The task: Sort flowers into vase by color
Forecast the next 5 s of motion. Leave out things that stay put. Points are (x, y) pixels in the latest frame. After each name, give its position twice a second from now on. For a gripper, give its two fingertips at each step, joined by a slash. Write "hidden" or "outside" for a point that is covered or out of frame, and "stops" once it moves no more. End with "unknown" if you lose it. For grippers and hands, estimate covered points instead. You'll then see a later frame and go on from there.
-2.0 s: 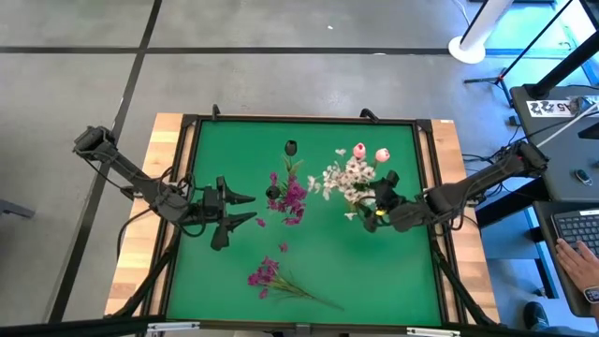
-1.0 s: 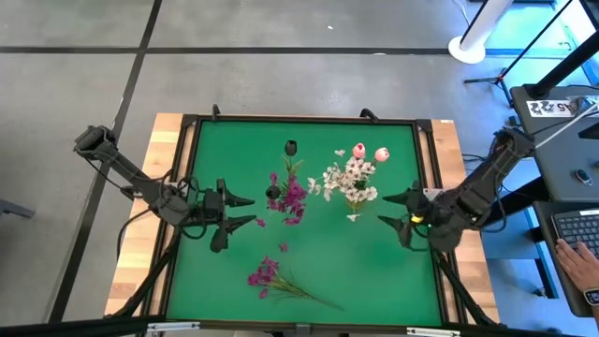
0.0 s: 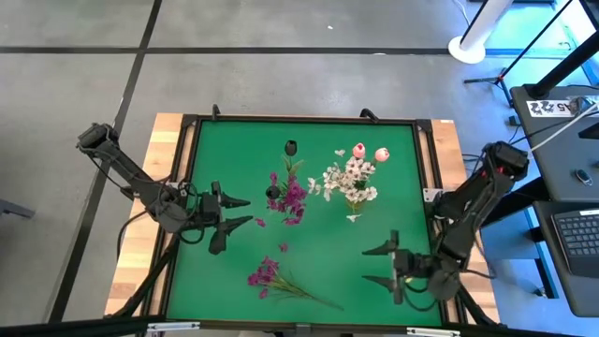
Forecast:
purple flower sprig: (281, 283) (281, 283) (281, 283) (281, 283) (281, 283) (279, 282) (278, 279) (278, 272) (279, 265) (260, 241) (252, 234)
robot's left gripper: (250, 204)/(252, 217) (250, 205)/(252, 217) (250, 205)/(252, 217) (249, 201)/(252, 212) (249, 201)/(251, 212) (249, 201)/(251, 212) (249, 202)/(251, 213) (223, 198)/(220, 213) (230, 207)/(229, 223) (263, 231)/(262, 248) (274, 230)/(270, 247)
robot's right gripper: (364, 275)/(364, 253) (334, 290)/(331, 270) (305, 289)/(306, 268) (301, 300)/(303, 281) (304, 294)/(308, 276) (304, 290)/(305, 281) (302, 288)/(302, 285) (304, 285)/(304, 283) (304, 269)/(305, 267) (289, 241)/(290, 239) (282, 239)/(282, 237)

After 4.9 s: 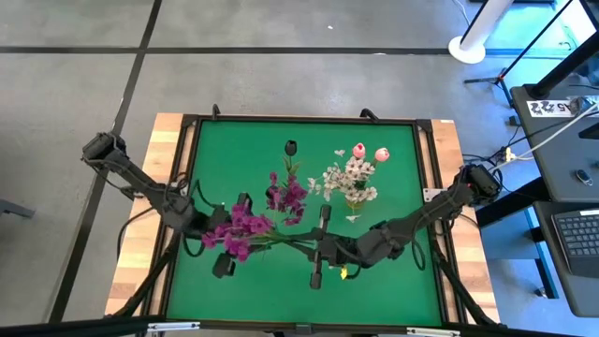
purple flower sprig: (252, 234) (255, 232) (248, 226) (217, 187) (197, 156) (221, 154) (241, 155) (258, 162) (274, 171) (285, 176) (285, 176)
robot's left gripper: (273, 230)/(269, 247) (282, 229)/(279, 244) (278, 231)/(278, 232) (234, 207)/(234, 207) (221, 150)/(222, 150) (250, 148)/(250, 148) (265, 172)/(265, 172) (272, 171)/(272, 171) (285, 181)/(285, 181) (288, 185)/(289, 186) (283, 180)/(284, 191)
robot's right gripper: (282, 240)/(283, 238) (282, 241)/(282, 239) (282, 244)/(283, 237) (312, 244)/(321, 219) (349, 237)/(364, 218) (346, 233)/(359, 215) (342, 229)/(356, 211) stops

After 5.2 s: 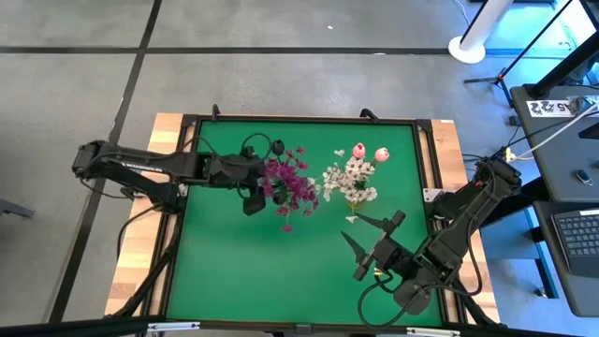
robot's left gripper: (276, 174)/(278, 188) (253, 172)/(256, 188) (220, 184)/(219, 194) (213, 194)/(213, 195) (219, 196)/(219, 196) (227, 196)/(227, 196) (230, 190)/(230, 190) (237, 186)/(237, 186) stops
robot's right gripper: (342, 231)/(354, 213) (347, 230)/(359, 212) (392, 202)/(403, 183) (401, 205)/(402, 203) (394, 217)/(394, 217) (364, 249)/(364, 249) (368, 220)/(368, 220) (377, 207)/(377, 207) (377, 206)/(377, 206) stops

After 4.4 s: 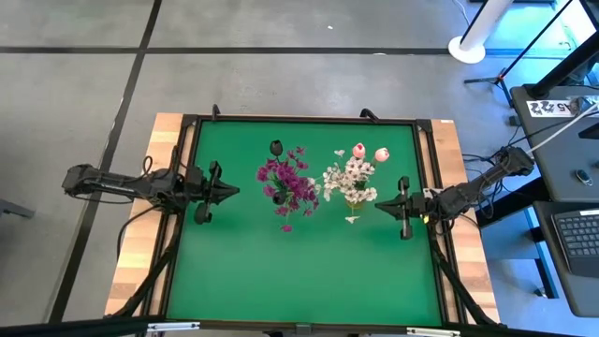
robot's right gripper: (375, 206)/(375, 206) (374, 203)/(374, 202) (374, 205)/(374, 203) (374, 205)/(374, 204) (374, 205)/(374, 204) (374, 205)/(374, 204) (375, 201)/(375, 200) (380, 196)/(380, 195) stops

